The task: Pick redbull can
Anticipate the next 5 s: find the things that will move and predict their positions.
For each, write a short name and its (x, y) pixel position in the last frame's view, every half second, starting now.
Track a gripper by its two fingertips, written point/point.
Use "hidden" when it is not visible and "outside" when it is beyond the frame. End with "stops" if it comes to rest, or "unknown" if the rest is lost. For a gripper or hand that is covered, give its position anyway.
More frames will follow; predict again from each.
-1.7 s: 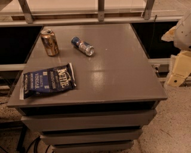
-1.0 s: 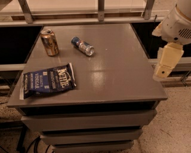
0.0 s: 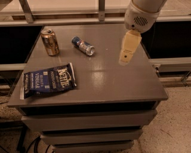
robot gripper: (123, 64)/(127, 26) (107, 60)/(114, 25) (99, 58)/(108, 25) (92, 55)/(106, 26) (80, 50)/(102, 27) (72, 46)/(97, 26) (65, 45)/(93, 27) (60, 47)/(90, 30) (59, 54)/(89, 36) (60, 59)/(90, 42) (62, 62)/(91, 45)

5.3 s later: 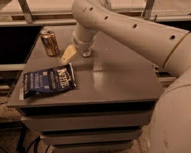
blue and silver Red Bull can: (83, 46) (84, 46) (84, 46) (84, 46) (84, 45) (82, 45) (82, 44) (85, 41) (88, 36) (90, 30) (92, 24)
robot gripper: (64, 63)/(92, 46) (66, 63)/(95, 47) (69, 61)/(98, 45) (72, 59)/(98, 43) (78, 57)/(93, 45) (80, 56)/(92, 46) (83, 54)/(93, 45) (85, 51)/(96, 43) (88, 46)/(99, 38) (91, 41)/(101, 33) (93, 36)/(104, 28)

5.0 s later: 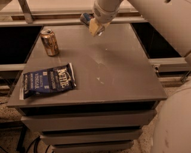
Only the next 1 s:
blue and silver Red Bull can: (92, 24) (93, 20) (93, 17)
robot gripper: (93, 36)/(104, 28) (94, 33)/(105, 25) (95, 30)/(105, 22)

